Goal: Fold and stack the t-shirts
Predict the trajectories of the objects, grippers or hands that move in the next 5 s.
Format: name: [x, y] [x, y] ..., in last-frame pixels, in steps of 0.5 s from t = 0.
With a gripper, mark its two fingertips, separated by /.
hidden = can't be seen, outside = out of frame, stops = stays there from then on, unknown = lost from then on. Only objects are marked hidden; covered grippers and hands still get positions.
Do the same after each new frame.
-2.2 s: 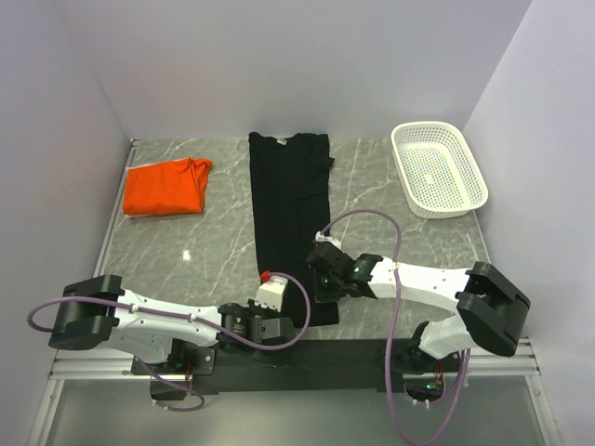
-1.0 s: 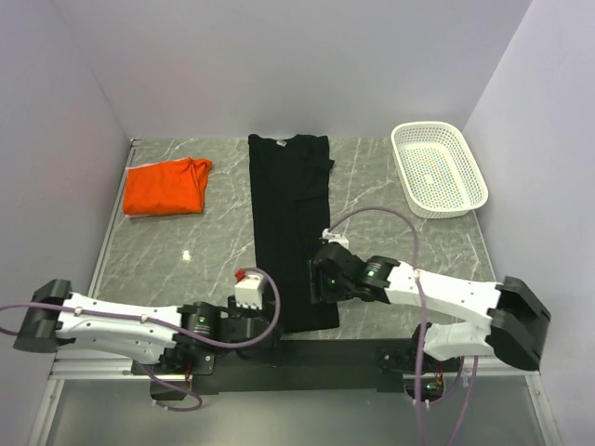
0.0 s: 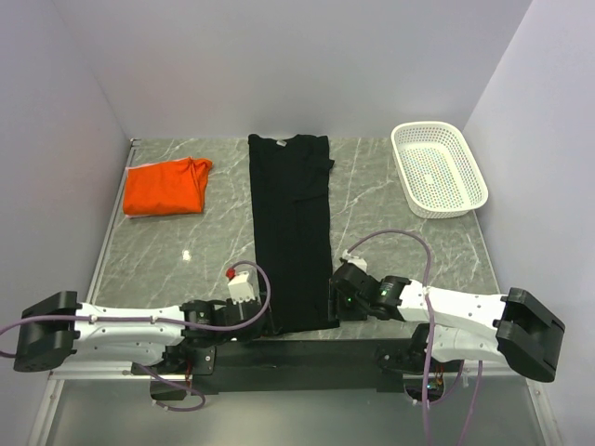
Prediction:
black t-shirt: [293, 232] [293, 232] [292, 238] [293, 248] [293, 246] [292, 232] [292, 221] [292, 215] [292, 211] stops
robot's left gripper: [261, 326]/[282, 323] [269, 328]/[278, 326] [275, 337]/[275, 337] [273, 349]/[273, 349] [278, 333]/[278, 333] [271, 303]/[271, 303] [265, 268]/[265, 268] [267, 237]/[267, 237] [269, 228]/[269, 228] [266, 224]/[266, 224] [256, 215]/[270, 212]
robot's right gripper: [325, 317]/[343, 316] [330, 320]/[333, 320] [332, 324]/[332, 324] [336, 338]/[336, 338] [327, 323]/[327, 323] [325, 293]/[325, 293] [317, 260]/[317, 260] [319, 236]/[319, 236] [319, 227]/[319, 227] [318, 220]/[318, 220] [317, 214]/[324, 215]

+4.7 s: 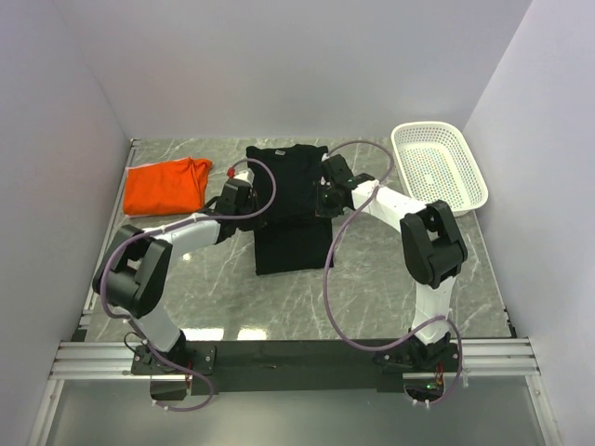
black t-shirt: [292, 208] [292, 208] [292, 208] [292, 208] [292, 211] [294, 222] [296, 233] [301, 253] [306, 276] [308, 282] [309, 273]
robot's left gripper: [266, 220]/[266, 220] [248, 204]/[267, 200] [243, 252]/[263, 247] [244, 265]/[264, 259] [254, 264]/[272, 258] [267, 267]/[269, 267] [268, 289]/[268, 289] [273, 318]/[273, 318] [277, 344]/[277, 344] [279, 333]/[279, 333] [282, 302]/[282, 302]
robot's right gripper: [318, 217]/[318, 217] [315, 209]/[330, 209] [313, 231]/[329, 230] [320, 256]/[337, 255] [321, 259]/[337, 259] [325, 265]/[325, 265] [331, 280]/[331, 280] [342, 304]/[342, 304] [348, 324]/[348, 324] [353, 314]/[353, 314] [347, 275]/[347, 275]

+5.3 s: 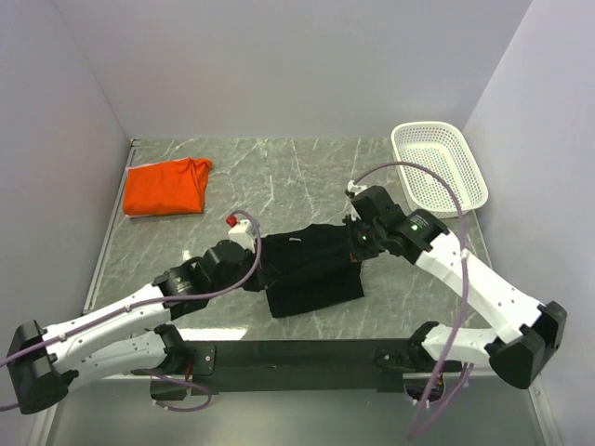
black t-shirt: [311, 269] [311, 267] [311, 262] [311, 261] [311, 262] [310, 261] [310, 259] [310, 259] [309, 256] [308, 252] [267, 215]
robot's left gripper: [280, 276]/[280, 276] [277, 261]/[277, 261] [272, 249]/[275, 249] [247, 219]/[273, 214] [244, 269]/[268, 264] [247, 279]/[269, 274] [255, 278]/[275, 271] [266, 270]/[284, 263] [295, 264]/[309, 260] [291, 255]/[291, 255] [256, 211]/[257, 211]
robot's right gripper: [347, 254]/[347, 254] [340, 237]/[340, 237] [333, 230]/[333, 230] [337, 196]/[358, 195] [304, 247]/[321, 243] [295, 218]/[313, 216] [325, 245]/[344, 244] [335, 269]/[354, 268] [332, 268]/[350, 268] [331, 269]/[352, 268] [321, 221]/[343, 221]

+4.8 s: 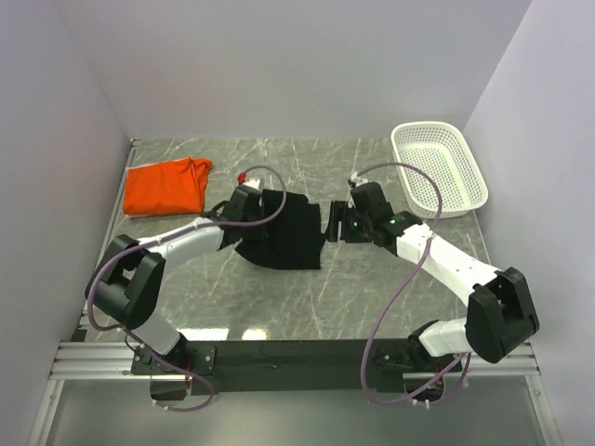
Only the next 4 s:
black t-shirt: [282, 230] [238, 184] [202, 182] [184, 181] [166, 180] [156, 179] stops
robot's left gripper: [264, 231]/[265, 231] [229, 178]/[229, 178] [192, 173]/[193, 173] [164, 175]/[165, 175] [141, 174]/[141, 173] [109, 184]/[136, 171] [119, 140]/[153, 123] [230, 208]/[261, 204] [235, 213]/[266, 210]
robot's right gripper: [325, 236]/[347, 235] [319, 214]/[340, 214] [320, 211]/[338, 211] [317, 215]/[335, 214] [318, 215]/[335, 214] [318, 216]/[335, 215] [321, 217]/[339, 216] [338, 217]/[359, 217] [351, 216]/[373, 217]

